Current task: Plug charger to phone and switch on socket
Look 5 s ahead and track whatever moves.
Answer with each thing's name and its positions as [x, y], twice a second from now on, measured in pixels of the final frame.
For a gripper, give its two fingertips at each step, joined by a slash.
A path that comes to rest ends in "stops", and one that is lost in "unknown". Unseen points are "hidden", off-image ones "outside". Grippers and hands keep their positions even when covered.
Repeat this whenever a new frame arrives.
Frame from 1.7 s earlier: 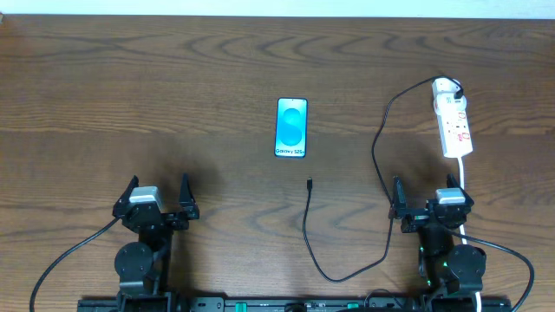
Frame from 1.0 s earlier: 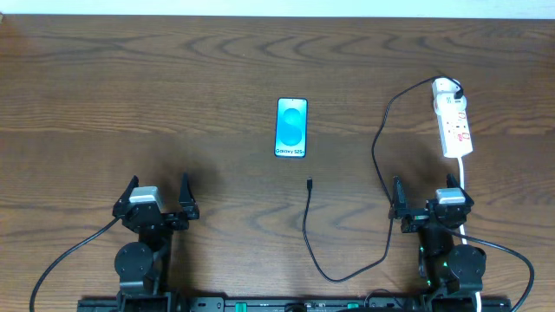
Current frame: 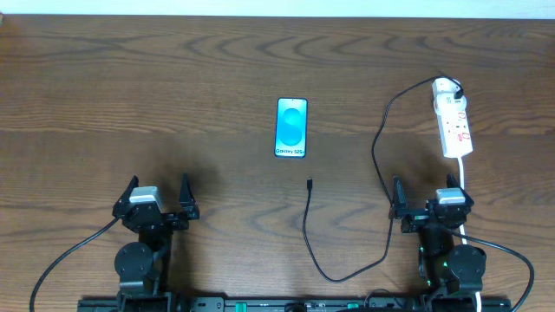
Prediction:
robot's left gripper: [138, 179]/[184, 175] [179, 172]/[207, 177] [138, 145]/[177, 144] [170, 125]/[210, 109] [219, 120]/[265, 114] [241, 105]/[282, 100] [267, 115]/[305, 114] [275, 125]/[312, 127] [274, 124]/[310, 126] [275, 126]/[311, 129] [272, 127]/[308, 132]

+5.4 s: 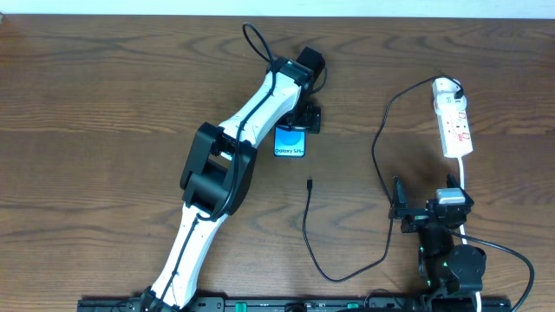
blue-screen smartphone: [290, 127] [290, 127] [290, 128] [289, 128] [291, 129] [294, 129] [294, 134] [292, 140] stops
robot's left gripper: [273, 127]/[308, 131] [272, 125]/[308, 129] [272, 123]/[308, 127] [276, 124]/[304, 127] [275, 125]/[304, 128] [279, 124]/[310, 127] [281, 125]/[312, 127] [275, 137]/[310, 139] [275, 137]/[311, 140] [275, 138]/[311, 142] [279, 139]/[308, 142]

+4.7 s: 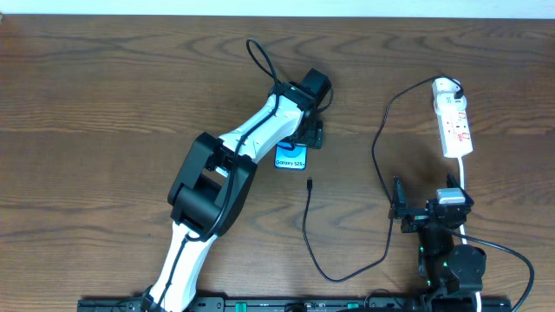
blue-screen smartphone: [292, 140] [290, 143] [287, 146] [330, 153] [322, 130] [305, 111] [293, 100] stops
robot's left gripper: [277, 138]/[310, 142] [280, 139]/[307, 142] [275, 145]/[302, 148] [320, 156]/[347, 152] [318, 140]/[336, 118] [303, 120]/[312, 88] [290, 113]/[297, 79] stops
robot's right gripper: [397, 179]/[445, 176] [397, 179]/[445, 176] [397, 179]/[445, 176] [397, 179]/[445, 176] [397, 179]/[445, 176] [397, 179]/[445, 176] [397, 179]/[445, 176] [397, 179]/[445, 176] [397, 179]/[445, 176] [393, 176]/[439, 167] [380, 184]/[423, 161]

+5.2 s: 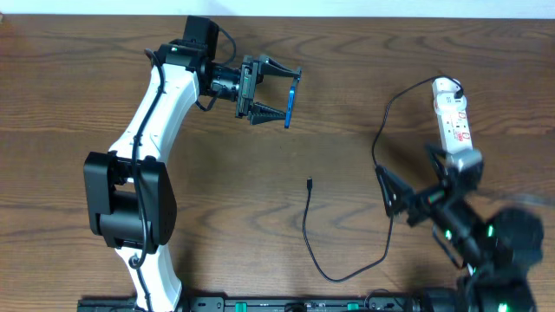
robot's right gripper: [377, 166]/[420, 145] [333, 171]/[341, 140] [276, 141]/[317, 131] [284, 106]/[321, 108] [278, 103]/[304, 105] [284, 100]/[299, 101] [287, 101]/[293, 102] [292, 101]/[292, 101] [316, 86]/[316, 86] [301, 93]/[301, 94] [298, 94]/[298, 94]

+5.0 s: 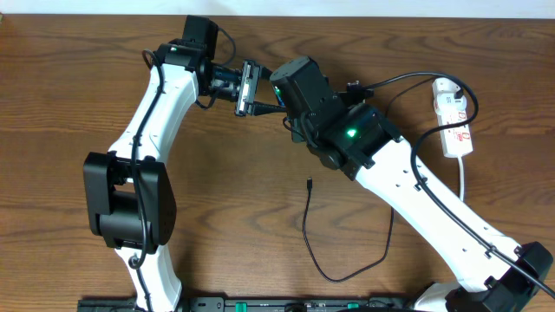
blue-screen smartphone: [291, 97] [288, 95] [287, 93] [283, 90] [252, 94] [240, 95] [240, 95] [240, 95] [240, 95] [256, 82] [281, 61]
black charging cable: [375, 179] [375, 179] [375, 179] [375, 179] [375, 179] [375, 179] [375, 179] [375, 179] [375, 179] [372, 176] [368, 170]
robot's left gripper: [290, 107]/[294, 86] [291, 99]/[292, 93] [291, 98]/[291, 96] [281, 89]/[282, 87] [243, 95]/[244, 94] [240, 95]/[241, 94] [240, 95]/[241, 94] [240, 95]/[241, 94] [240, 95]/[241, 94] [243, 94]/[245, 93] [289, 59]/[289, 58]
robot's right gripper: [298, 94]/[298, 94] [295, 96]/[295, 98] [295, 71]/[300, 114] [310, 75]/[353, 98] [309, 154]/[341, 158] [305, 181]/[321, 184] [306, 194]/[316, 196] [307, 193]/[312, 194] [306, 194]/[311, 195] [308, 193]/[308, 193] [310, 152]/[310, 152]

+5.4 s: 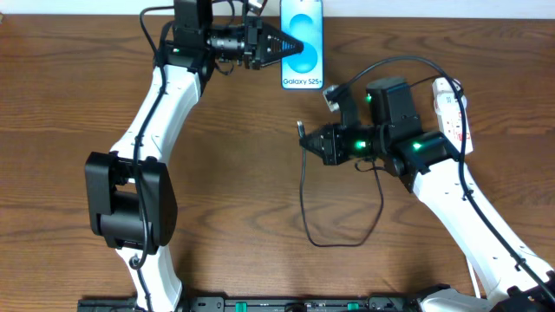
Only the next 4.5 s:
black charging cable: [364, 165] [363, 162] [362, 160] [361, 158] [360, 157] stops
robot's right gripper: [300, 141]/[300, 141] [303, 133]/[303, 133] [305, 130]/[305, 130] [308, 123]/[308, 123] [309, 115]/[309, 115] stops

